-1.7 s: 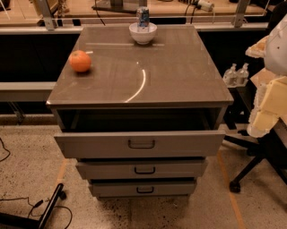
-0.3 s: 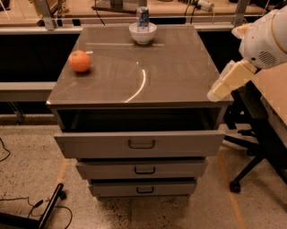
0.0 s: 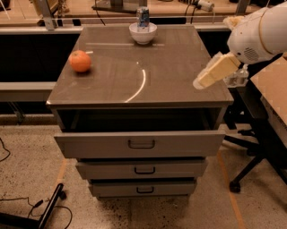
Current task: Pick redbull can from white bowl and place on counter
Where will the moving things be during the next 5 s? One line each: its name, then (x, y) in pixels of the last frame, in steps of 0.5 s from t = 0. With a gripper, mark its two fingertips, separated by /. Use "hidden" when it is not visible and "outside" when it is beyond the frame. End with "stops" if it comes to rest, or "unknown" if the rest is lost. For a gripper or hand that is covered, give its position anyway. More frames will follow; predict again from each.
robot gripper with yellow fingers: (196, 85)/(225, 21) (178, 73)/(218, 15) (169, 65)/(215, 11) (164, 60)/(214, 10) (157, 52)/(206, 10) (147, 42)/(196, 10) (138, 33)/(185, 10) (135, 25)/(178, 4) (132, 22)/(175, 1) (129, 23)/(170, 2) (126, 23)/(166, 4)

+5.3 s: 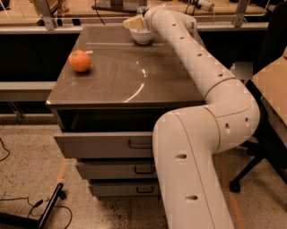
Red Bull can: (143, 21) (143, 21) (143, 21) (143, 21) (142, 21) (140, 20) (138, 20) (140, 17) (143, 14) (148, 12) (158, 10)
robot gripper with yellow fingers: (125, 23)/(164, 5) (123, 21)/(162, 7) (121, 21)/(161, 9) (120, 21)/(159, 12) (123, 20)/(153, 13) (127, 18)/(146, 15) (129, 18)/(142, 15) (132, 13)/(145, 10) (136, 7)/(148, 5) (141, 3)/(154, 2) (151, 2)/(163, 1)

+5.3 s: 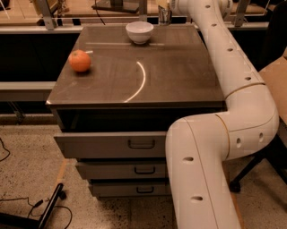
Red Bull can: (164, 9) (167, 4) hidden hidden hidden hidden hidden (164, 9) (157, 27) (156, 46) (155, 56)
robot gripper with yellow fingers: (157, 0)/(170, 0) outside outside outside outside outside outside (155, 2)/(173, 1) (147, 20)/(167, 15) (146, 42)/(165, 36) (146, 52)/(164, 46)

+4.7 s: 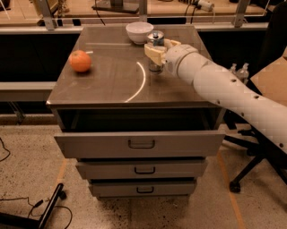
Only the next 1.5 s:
Red Bull can: (156, 52) (155, 58) (154, 59) (157, 58)
robot gripper with yellow fingers: (146, 49)/(165, 42) (145, 54)/(164, 47) (145, 55)/(163, 49) (144, 55)/(166, 47)

